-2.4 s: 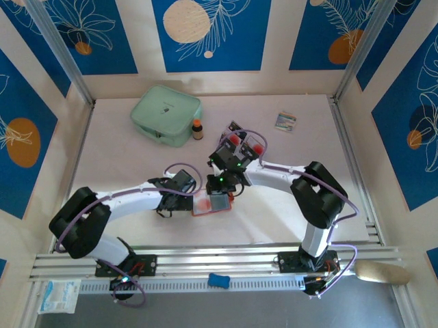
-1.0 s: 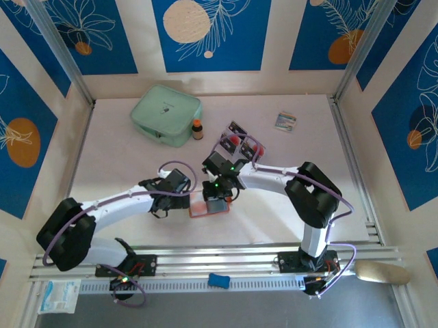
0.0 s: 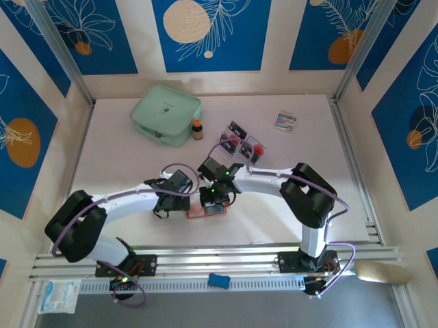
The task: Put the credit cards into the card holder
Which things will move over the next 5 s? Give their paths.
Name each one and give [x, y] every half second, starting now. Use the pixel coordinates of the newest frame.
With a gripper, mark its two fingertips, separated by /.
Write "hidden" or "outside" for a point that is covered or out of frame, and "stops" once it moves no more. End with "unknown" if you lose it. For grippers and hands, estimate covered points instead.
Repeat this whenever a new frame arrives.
robot's left gripper: [157, 202]/[182, 202] [158, 198]/[183, 197] [168, 195]/[192, 194] [177, 199]/[201, 199] [178, 201]/[202, 201] [180, 200]/[204, 200] [179, 203]/[202, 203] [179, 203]/[202, 203] [178, 203]/[202, 203] [175, 199]/[200, 199] [161, 196]/[186, 195]
robot's right gripper: [206, 204]/[206, 204] [213, 189]/[214, 189] [221, 186]/[222, 186] [220, 192]/[220, 192] [214, 195]/[215, 195] [214, 195]/[214, 195] [214, 194]/[214, 194] [211, 192]/[217, 192] [208, 193]/[215, 194] [203, 190]/[213, 192] [189, 189]/[200, 191]

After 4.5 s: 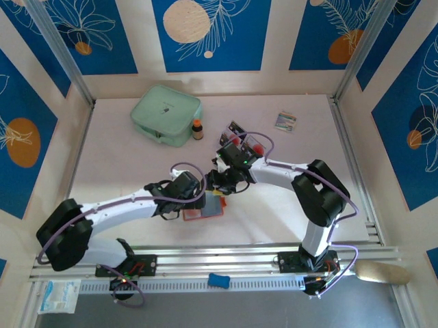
robot's left gripper: [175, 199]/[199, 198] [161, 196]/[186, 195] [153, 199]/[178, 196] [153, 200]/[178, 196] [156, 200]/[181, 197] [163, 196]/[187, 193] [165, 195]/[189, 193] [166, 196]/[191, 194] stops
robot's right gripper: [203, 190]/[213, 192] [188, 189]/[199, 191] [181, 198]/[192, 200] [183, 193]/[194, 195] [203, 186]/[216, 187] [221, 194]/[229, 193] [230, 196]/[231, 196] [247, 199]/[248, 199] [246, 166]/[256, 167] [250, 145]/[257, 144] [249, 148]/[254, 147]

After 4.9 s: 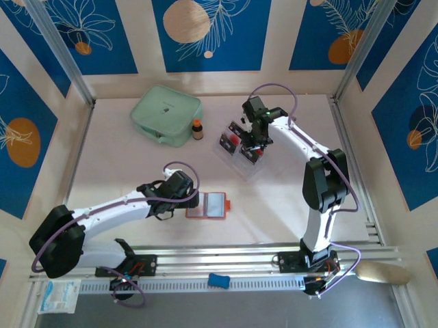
black credit card: [250, 154] [249, 153] [245, 154] [234, 162] [224, 172] [217, 184] [211, 193] [208, 195] [207, 196] [208, 198] [207, 200]
robot's left gripper: [168, 197]/[192, 196] [168, 197]/[192, 196] [168, 197]/[192, 196] [167, 197]/[192, 196] [167, 199]/[191, 200] [165, 202]/[189, 203] [163, 205]/[187, 205] stops
robot's right gripper: [249, 147]/[255, 146] [250, 149]/[253, 149] [249, 148]/[249, 148] [238, 142]/[238, 142] [224, 183]/[224, 183] [219, 189]/[219, 189] [217, 190]/[217, 190] [214, 191]/[214, 191] [213, 192]/[213, 192] [215, 194]/[215, 195] [214, 197]/[214, 197]

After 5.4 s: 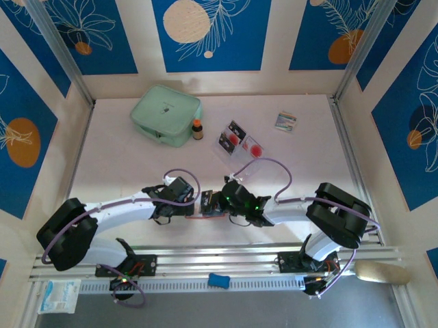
black credit card: [207, 202] [207, 203] [207, 204] [207, 204] [203, 204] [200, 204] [196, 204] stops
robot's left gripper: [163, 205]/[187, 206] [163, 205]/[187, 206] [163, 205]/[187, 206] [163, 205]/[187, 206] [163, 205]/[187, 206] [163, 205]/[187, 205] [158, 202]/[183, 201] [154, 207]/[179, 206] [155, 206]/[179, 206] [153, 205]/[178, 204] [150, 206]/[175, 206]
robot's right gripper: [213, 198]/[213, 199] [213, 201]/[213, 201] [214, 201]/[214, 202] [215, 203]/[215, 203] [214, 203]/[214, 203] [207, 202]/[208, 202] [207, 199]/[212, 199] [205, 201]/[205, 201] [199, 204]/[199, 204] [199, 201]/[200, 201] [203, 203]/[203, 203]

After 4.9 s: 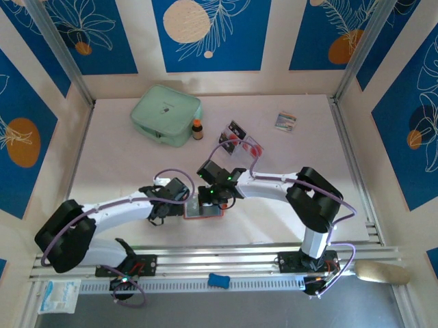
orange card holder: [203, 205] [203, 205] [202, 205] [202, 205] [201, 205] [201, 205] [202, 205] [206, 203] [211, 202] stops
robot's left gripper: [150, 206]/[175, 206] [151, 206]/[176, 206] [151, 206]/[176, 206] [149, 205]/[174, 204] [148, 196]/[173, 194] [149, 195]/[174, 193] [153, 196]/[178, 194] [155, 196]/[180, 194] [160, 196]/[184, 194] [169, 195]/[193, 192] [179, 193]/[201, 189]
robot's right gripper: [203, 202]/[203, 202] [203, 205]/[203, 205] [201, 205]/[201, 205] [200, 205]/[200, 205] [207, 200]/[207, 200] [216, 196]/[223, 195] [220, 200]/[230, 199] [235, 195]/[236, 195] [232, 191]/[233, 191] [227, 198]/[227, 198] [230, 202]/[230, 202]

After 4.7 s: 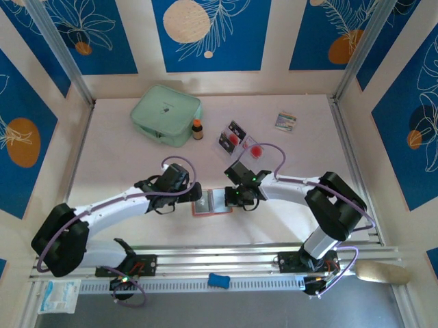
black credit card: [201, 202] [201, 202] [201, 202] [201, 202] [202, 202] [204, 200] [208, 197] [208, 197] [210, 197] [213, 197] hidden
robot's left gripper: [173, 194]/[196, 191] [181, 193]/[203, 188] [186, 195]/[207, 189] [188, 195]/[209, 189] [192, 194]/[214, 189] [197, 189]/[217, 183] [206, 184]/[223, 175] [206, 184]/[223, 176] [206, 184]/[223, 176] [211, 183]/[228, 175] [212, 190]/[231, 183]
robot's right gripper: [230, 202]/[231, 202] [229, 202]/[230, 202] [229, 202]/[229, 202] [229, 202]/[229, 202] [229, 202]/[229, 202] [229, 202]/[229, 202] [229, 202]/[229, 202] [234, 193]/[237, 194] [237, 196]/[238, 196] [230, 193]/[230, 193] [243, 182]/[253, 186]

